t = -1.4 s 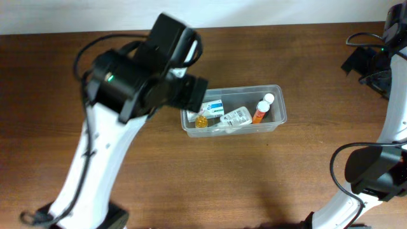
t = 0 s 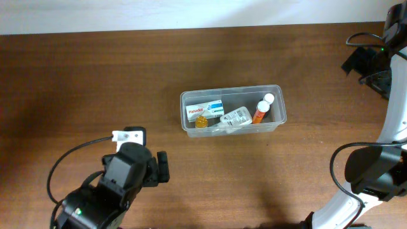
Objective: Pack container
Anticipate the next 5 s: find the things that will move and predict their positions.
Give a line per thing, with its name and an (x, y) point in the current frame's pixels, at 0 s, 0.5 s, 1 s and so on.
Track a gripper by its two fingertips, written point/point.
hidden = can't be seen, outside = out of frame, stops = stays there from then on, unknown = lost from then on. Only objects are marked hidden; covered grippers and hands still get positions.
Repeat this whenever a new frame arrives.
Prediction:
robot's left gripper: (128, 156)/(163, 154) (133, 154)/(168, 152) (135, 149)/(170, 147) (130, 144)/(164, 140) (118, 151)/(148, 143) (107, 150)/(135, 140) (105, 144)/(132, 136) (92, 154)/(118, 141) stops

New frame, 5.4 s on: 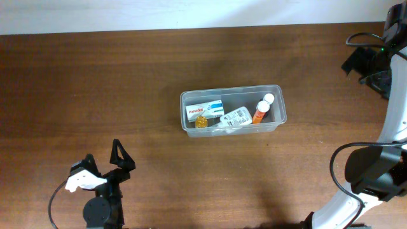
robot's right gripper: (349, 73)/(379, 94) (350, 73)/(380, 94) (379, 63)/outside (359, 76)/(400, 101) (340, 111)/(376, 131) (307, 115)/(336, 124) (295, 132)/(323, 137) (286, 137)/(319, 133) (284, 135)/(318, 129) (278, 141)/(310, 136) (278, 141)/(310, 136)

